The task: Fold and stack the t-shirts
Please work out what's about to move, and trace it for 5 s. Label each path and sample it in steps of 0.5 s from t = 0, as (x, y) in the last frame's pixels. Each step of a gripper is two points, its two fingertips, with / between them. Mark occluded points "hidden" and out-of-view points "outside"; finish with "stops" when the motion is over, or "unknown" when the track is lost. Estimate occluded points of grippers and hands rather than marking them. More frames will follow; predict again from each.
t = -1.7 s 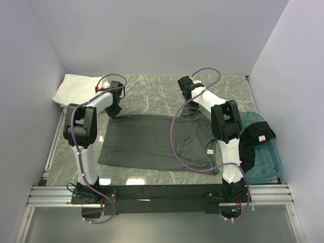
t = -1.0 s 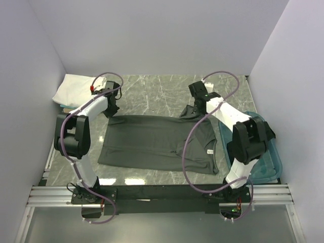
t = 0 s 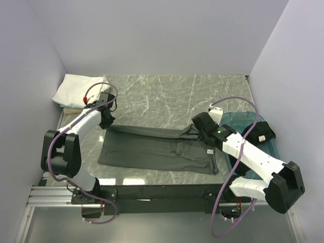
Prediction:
robot's left gripper: (107, 126)/(107, 126) (106, 132)/(106, 132) (97, 145)/(109, 133) (106, 135)/(119, 123) (111, 139)/(124, 128) (111, 140)/(124, 129) (108, 141)/(122, 130) (107, 141)/(120, 131) (107, 141)/(120, 130) (105, 143)/(118, 132) (104, 146)/(118, 136)
robot's right gripper: (205, 135)/(205, 135) (204, 146)/(204, 146) (196, 159)/(204, 161) (182, 146)/(192, 148) (182, 143)/(191, 144) (183, 143)/(183, 143) (182, 147)/(183, 147) (182, 149)/(191, 152) (190, 140)/(205, 143) (182, 156)/(197, 155) (181, 146)/(196, 145)

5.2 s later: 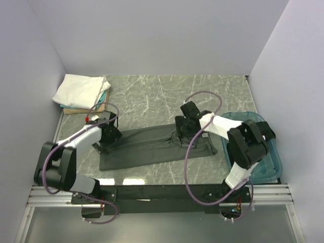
dark grey t-shirt: (156, 145) (154, 147) (154, 147) (154, 147) (155, 147) (155, 147) (155, 147) (155, 147) (155, 147) (157, 144) (156, 128)
robot's left gripper: (103, 151)/(117, 140) (100, 147)/(113, 133) (108, 149)/(122, 138) (108, 151)/(122, 140) (108, 152)/(122, 141) (111, 150)/(124, 140) (110, 152)/(123, 141) (109, 152)/(122, 141) (110, 149)/(125, 138) (120, 157)/(135, 148) (137, 147)/(151, 139)
robot's right gripper: (179, 136)/(193, 134) (181, 130)/(197, 128) (170, 134)/(183, 134) (167, 144)/(179, 143) (182, 146)/(196, 145) (187, 144)/(198, 143) (197, 145)/(202, 145) (198, 147)/(205, 148) (184, 143)/(198, 147) (184, 137)/(197, 144) (177, 103)/(189, 108)

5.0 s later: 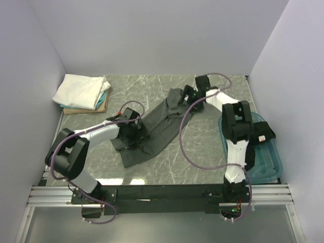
dark grey t-shirt: (156, 127) (156, 135) (156, 137) (156, 137) (156, 137) (156, 137) (156, 137) (157, 132) (158, 124) (158, 119) (158, 118)
robot's left gripper: (136, 148)/(150, 139) (155, 166)/(169, 157) (156, 166)/(172, 159) (123, 179)/(140, 172) (128, 184)/(133, 181) (134, 181)/(134, 181) (136, 180)/(136, 180) (139, 169)/(139, 169) (142, 131)/(142, 131) (145, 118)/(145, 118) (145, 117)/(145, 117)
robot's right gripper: (178, 105)/(190, 110) (163, 95)/(174, 99) (165, 95)/(178, 98) (171, 124)/(186, 124) (170, 158)/(184, 154) (165, 187)/(176, 178) (167, 187)/(172, 183) (169, 171)/(169, 171) (169, 139)/(169, 139) (170, 124)/(170, 124) (171, 118)/(171, 118)

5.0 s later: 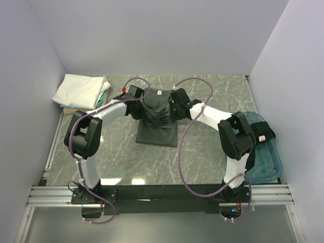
dark grey t-shirt: (158, 117) (158, 117) (158, 117) (159, 116) (160, 114) (160, 114) (160, 115) (159, 115) (158, 117) (158, 134) (159, 133)
robot's left gripper: (144, 117)/(145, 117) (130, 116)/(144, 108) (120, 136)/(133, 128) (116, 133)/(129, 125) (122, 137)/(136, 129) (130, 138)/(141, 133) (140, 135)/(142, 134) (140, 137)/(140, 137) (139, 139)/(139, 139) (136, 155)/(136, 155) (133, 136)/(133, 136)
robot's right gripper: (171, 118)/(172, 118) (170, 117)/(182, 117) (153, 135)/(165, 131) (146, 118)/(159, 117) (148, 110)/(160, 107) (169, 127)/(183, 126) (178, 139)/(191, 139) (176, 144)/(185, 143) (174, 145)/(174, 145) (176, 162)/(176, 162) (180, 142)/(180, 142)

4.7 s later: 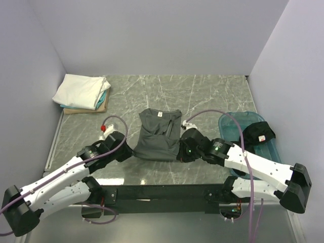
dark grey t-shirt: (159, 136) (159, 130) (159, 125) stops
robot's left gripper: (134, 152)/(134, 152) (135, 124)/(135, 124) (139, 108)/(139, 108) (140, 108)/(141, 107) (130, 113)/(145, 106) (142, 112)/(155, 107) (151, 109)/(151, 109) (149, 110)/(149, 110) (146, 107)/(146, 107) (143, 107)/(143, 107) (135, 110)/(150, 104)
robot's right gripper: (178, 158)/(178, 158) (182, 135)/(182, 135) (183, 121)/(183, 121) (182, 116)/(182, 116) (180, 114)/(191, 117) (178, 118)/(188, 120) (179, 114)/(189, 116) (180, 113)/(184, 114) (181, 113)/(181, 113) (179, 112)/(180, 112) (175, 109)/(187, 111)

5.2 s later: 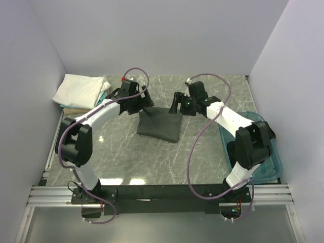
dark grey t-shirt: (159, 124) (159, 124) (158, 122) (157, 121) (157, 121) (158, 121) (150, 119) (133, 112) (112, 103) (100, 95) (93, 93)
robot's left gripper: (139, 111)/(154, 105) (146, 111)/(160, 105) (140, 111)/(154, 106) (125, 112)/(141, 106) (131, 126)/(146, 121) (140, 125)/(150, 122) (140, 121)/(141, 121) (117, 104)/(117, 104) (98, 88)/(98, 88) (86, 77)/(86, 77) (76, 78)/(76, 78)
robot's right gripper: (170, 112)/(182, 113) (166, 114)/(178, 115) (171, 111)/(184, 113) (187, 111)/(201, 114) (201, 122)/(216, 127) (204, 125)/(219, 130) (206, 126)/(222, 131) (206, 127)/(222, 132) stops

